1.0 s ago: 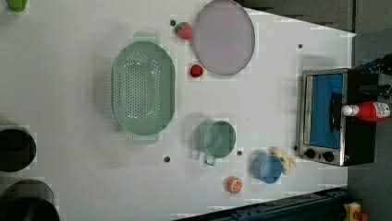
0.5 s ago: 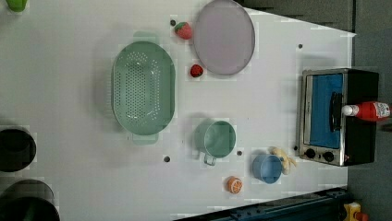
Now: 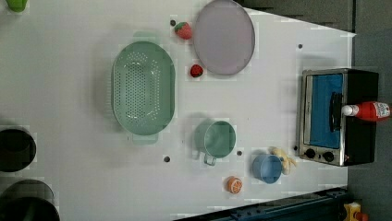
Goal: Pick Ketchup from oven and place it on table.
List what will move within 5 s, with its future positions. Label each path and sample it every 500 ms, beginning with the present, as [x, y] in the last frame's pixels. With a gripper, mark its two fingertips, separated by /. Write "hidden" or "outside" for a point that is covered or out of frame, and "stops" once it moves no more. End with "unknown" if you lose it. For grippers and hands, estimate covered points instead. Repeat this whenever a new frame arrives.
red ketchup bottle: [370, 111] [370, 111] [370, 111] [372, 113] [373, 114] [372, 115] [380, 108] [383, 98] [385, 88] [357, 93] [315, 104]
black robot gripper: outside outside outside outside [376, 130]/[376, 103] [375, 129]/[376, 106] [384, 121]/[386, 99] outside outside outside outside

